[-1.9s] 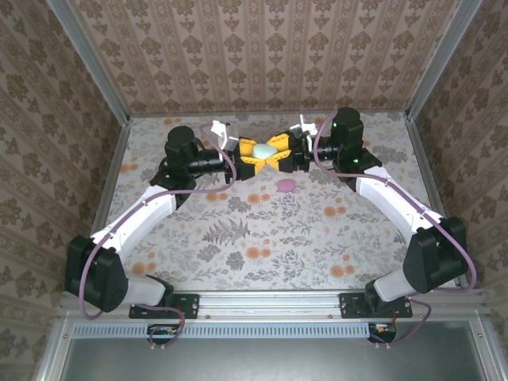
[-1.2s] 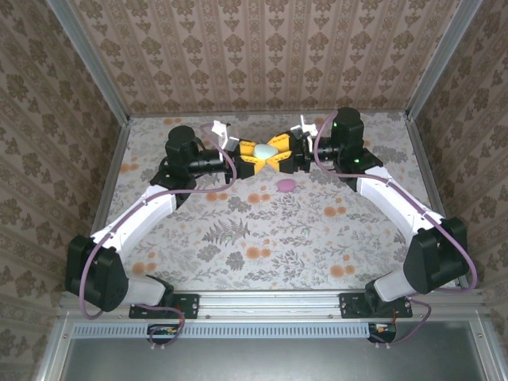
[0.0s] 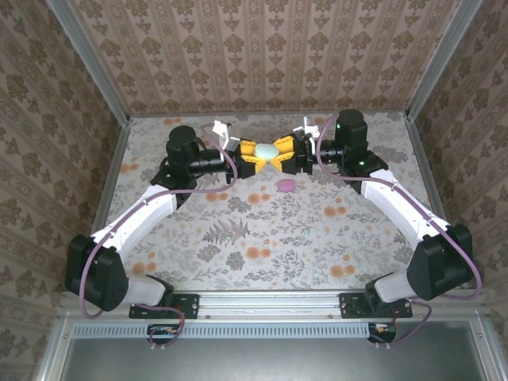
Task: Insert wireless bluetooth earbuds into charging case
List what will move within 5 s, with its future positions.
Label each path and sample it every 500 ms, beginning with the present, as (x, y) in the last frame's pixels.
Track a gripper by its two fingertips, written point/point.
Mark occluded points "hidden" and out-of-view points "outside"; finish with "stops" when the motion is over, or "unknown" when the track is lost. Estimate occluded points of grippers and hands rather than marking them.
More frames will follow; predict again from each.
robot's left gripper: (264, 151)/(266, 160) (264, 150)/(267, 162) (265, 150)/(267, 162) (265, 150)/(267, 162) (265, 149)/(267, 158) (262, 143)/(266, 151) (264, 142)/(268, 150) (266, 145)/(269, 153) (267, 148)/(271, 156) (266, 146)/(269, 154) (262, 146)/(266, 154)
robot's right gripper: (271, 158)/(271, 148) (271, 158)/(272, 149) (271, 158)/(271, 148) (271, 158)/(271, 148) (271, 159)/(273, 142) (276, 147)/(283, 139) (273, 148)/(281, 143) (273, 141)/(280, 137) (271, 131)/(279, 131) (286, 123)/(294, 122) (315, 183)/(323, 187)

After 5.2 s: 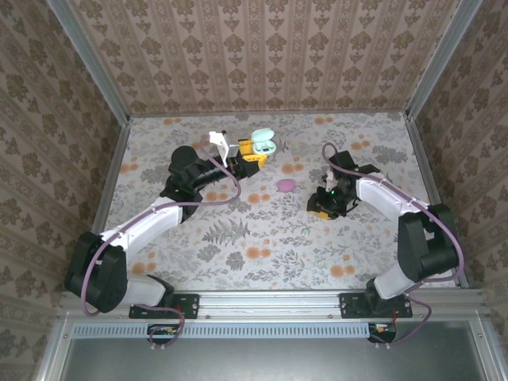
robot's right gripper: (309, 209)/(317, 213) (299, 228)/(311, 232) (292, 229)/(303, 233) (290, 224)/(300, 228) (298, 224)/(305, 227) (299, 226)/(305, 228) (294, 226)/(300, 227) (292, 225)/(299, 226) (293, 225)/(298, 225) (295, 205)/(300, 205) (293, 160)/(298, 161)

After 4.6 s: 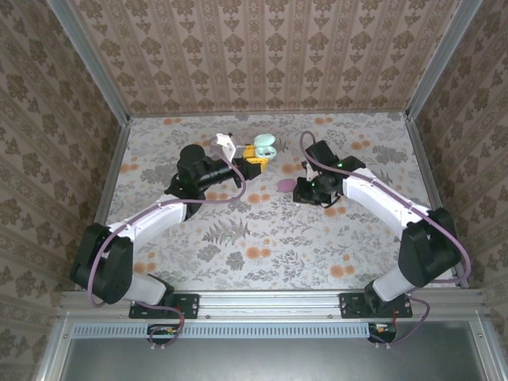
mint green charging case: (265, 147) (267, 149) (268, 151) (270, 152) (270, 152) (270, 153) (270, 153) (269, 152) (232, 131) (209, 130) (203, 135)
mint green earbud: hidden hidden hidden hidden hidden (275, 160) (274, 160) (273, 159) (237, 136) (215, 133) (210, 138)
robot's left gripper: (263, 151)/(267, 158) (267, 155)/(271, 162) (268, 156)/(272, 163) (268, 157)/(272, 164) (268, 157)/(272, 164) (268, 157)/(272, 164) (268, 157)/(272, 164) (267, 156)/(271, 163) (231, 137)/(237, 142) (207, 135)/(215, 141) (192, 147)/(200, 152)
robot's right gripper: (295, 197)/(300, 198) (292, 156)/(297, 157) (285, 147)/(289, 147) (279, 147)/(284, 148) (276, 149)/(281, 150) (273, 150)/(280, 151) (271, 151)/(279, 152) (273, 147)/(282, 148) (280, 167)/(288, 169) (235, 222)/(246, 222) (222, 233)/(235, 232)

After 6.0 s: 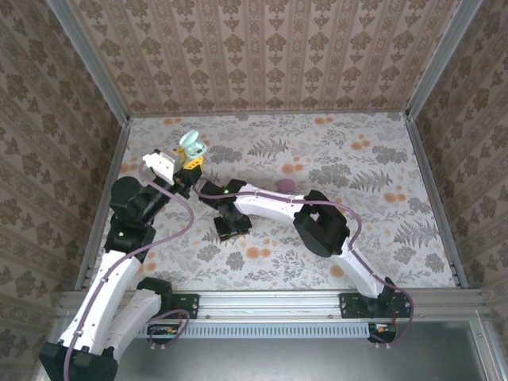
mint green earbud: (231, 240) (238, 243) (248, 250) (253, 254) (253, 254) (254, 255) (255, 254) (256, 255) (256, 255) hidden hidden
robot's right gripper: (225, 237)/(235, 234) (230, 241)/(238, 238) (247, 243)/(255, 239) (264, 248)/(272, 245) (248, 243)/(258, 239) (250, 249)/(257, 246) (252, 249)/(257, 247) (258, 249)/(263, 247) (252, 245)/(261, 241) (249, 253)/(258, 248) (248, 254)/(257, 248)

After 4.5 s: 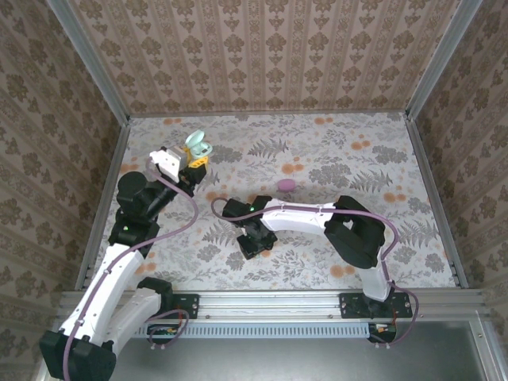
mint green charging case: (198, 144) (199, 144) (200, 144) (201, 144) (201, 144) (201, 145) (207, 146) (230, 148) (253, 151) (241, 145) (234, 145)
mint green earbud: (205, 148) (206, 148) (206, 148) (207, 148) (207, 148) (207, 148) (213, 149) (236, 152) (258, 156) (247, 149) (239, 150)
robot's left gripper: (196, 150)/(205, 156) (197, 150)/(205, 155) (198, 150)/(206, 155) (199, 150)/(207, 156) (199, 150)/(207, 156) (199, 150)/(207, 156) (202, 151)/(210, 156) (234, 155)/(240, 161) (255, 156)/(261, 163) (238, 147)/(245, 152) (231, 151)/(238, 156)
robot's right gripper: (249, 253)/(258, 248) (248, 254)/(257, 248) (249, 257)/(257, 252) (252, 257)/(260, 252) (251, 254)/(258, 250) (253, 254)/(259, 250) (260, 245)/(265, 242) (275, 191)/(280, 192) (271, 153)/(275, 154) (277, 170)/(283, 172) (274, 209)/(282, 210)

